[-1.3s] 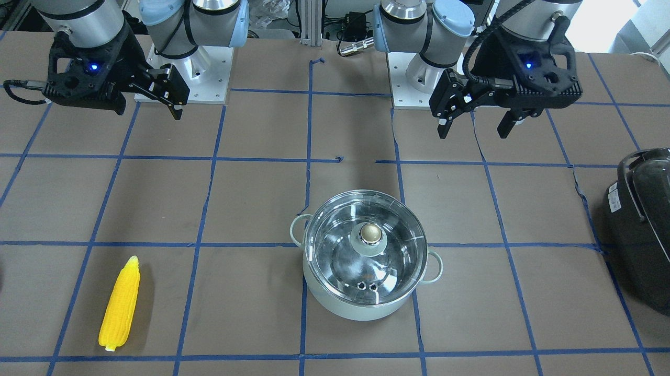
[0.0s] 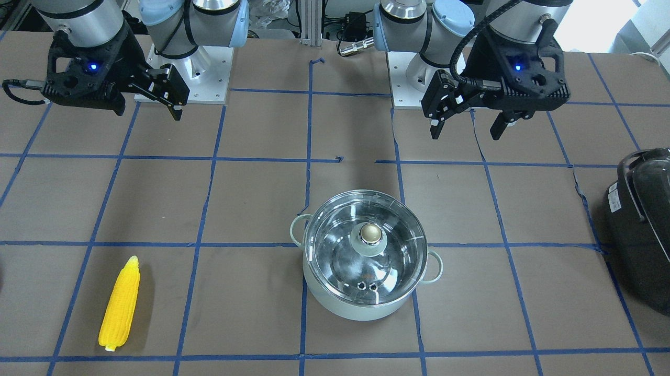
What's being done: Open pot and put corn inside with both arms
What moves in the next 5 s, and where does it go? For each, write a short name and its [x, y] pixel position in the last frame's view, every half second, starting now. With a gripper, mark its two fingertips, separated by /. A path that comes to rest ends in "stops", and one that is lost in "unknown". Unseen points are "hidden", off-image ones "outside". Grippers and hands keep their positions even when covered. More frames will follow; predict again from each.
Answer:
glass pot lid: [365, 245] [365, 245] [365, 245] [365, 245] [365, 245] [365, 245] [365, 245] [365, 245] [365, 245] [367, 247] [394, 247]
yellow corn cob: [120, 304] [120, 304] [120, 304] [120, 304] [120, 304] [120, 304] [120, 304] [120, 304] [120, 304] [120, 304] [137, 300]
robot's left gripper: [491, 137]/[436, 136] [491, 136]/[436, 135] [487, 137]/[433, 135] [457, 174]/[406, 176] [415, 218]/[367, 224] [403, 237]/[357, 244] [387, 238]/[343, 244] [386, 235]/[341, 238] [386, 236]/[344, 238] [384, 240]/[359, 241] [386, 239]/[362, 241]
robot's right gripper: [178, 116]/[125, 112] [178, 116]/[125, 112] [177, 116]/[125, 112] [177, 118]/[125, 113] [171, 125]/[118, 119] [139, 170]/[86, 161] [120, 238]/[68, 231] [130, 286]/[83, 283] [136, 304]/[91, 301] [138, 308]/[97, 305] [133, 309]/[107, 307]

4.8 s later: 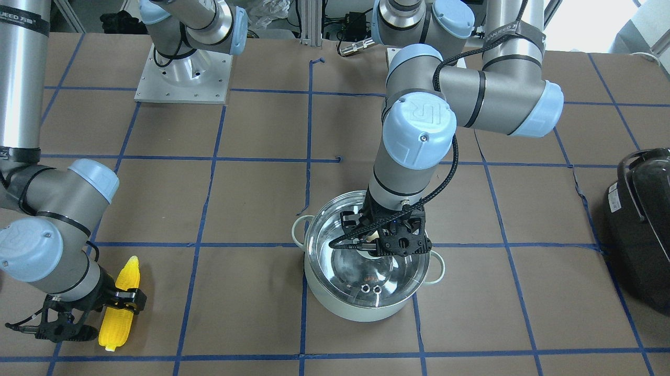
glass pot lid: [368, 248] [425, 247] [481, 247] [531, 247] [521, 250] [518, 252] stops
yellow corn cob: [120, 304] [157, 296] [194, 288] [237, 278] [329, 255] [360, 249] [361, 253] stops
robot's left gripper: [385, 241]/[361, 242] [400, 230]/[375, 232] [505, 233]/[481, 233] [551, 243]/[530, 241] [537, 249]/[517, 247] [535, 248]/[515, 247] [535, 246]/[515, 246] [540, 246]/[515, 246] [552, 243]/[514, 245] [545, 225]/[500, 225] [501, 176]/[449, 176]
robot's right gripper: [137, 308]/[101, 306] [128, 310]/[109, 309] [139, 310]/[121, 308] [255, 281]/[236, 279] [353, 252]/[335, 252] [371, 251]/[353, 252] [384, 245]/[340, 247] [364, 232]/[317, 233] [279, 214]/[226, 209] [195, 178]/[140, 171] [176, 144]/[120, 139]

